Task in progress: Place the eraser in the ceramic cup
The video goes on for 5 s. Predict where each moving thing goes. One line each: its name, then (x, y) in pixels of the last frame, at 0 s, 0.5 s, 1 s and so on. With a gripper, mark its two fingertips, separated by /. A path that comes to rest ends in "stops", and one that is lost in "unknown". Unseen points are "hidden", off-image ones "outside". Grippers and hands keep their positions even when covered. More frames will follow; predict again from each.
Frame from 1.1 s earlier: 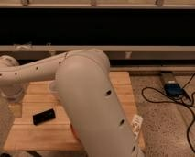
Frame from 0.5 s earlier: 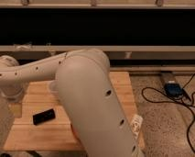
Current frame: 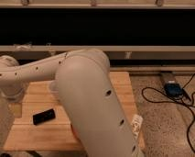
black eraser: (44, 117) (44, 117) (44, 117) (44, 117) (44, 117) (44, 117) (44, 117) (44, 117) (44, 117) (43, 117) (42, 112)
robot's right gripper: (25, 97)/(21, 119) (25, 97)/(21, 119) (25, 97)/(21, 119) (29, 99)/(26, 120) (38, 108)/(38, 128) (45, 112)/(45, 130) (47, 109)/(47, 128) (46, 108)/(47, 126) (45, 108)/(45, 127) (42, 114)/(43, 123) (42, 117)/(42, 118)

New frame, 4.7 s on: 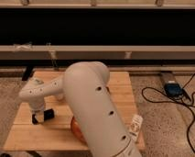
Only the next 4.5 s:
black eraser: (43, 116) (41, 109) (39, 101) (41, 91) (48, 82) (52, 81) (51, 81) (50, 82) (53, 85) (56, 87)
robot's right gripper: (42, 116)/(42, 122) (41, 115)/(41, 116) (39, 104)/(39, 106) (40, 93)/(40, 94) (49, 83)/(49, 85) (51, 83)/(51, 84) (50, 82)/(50, 84) (50, 77)/(48, 90) (51, 75)/(47, 93) (52, 75)/(48, 93)

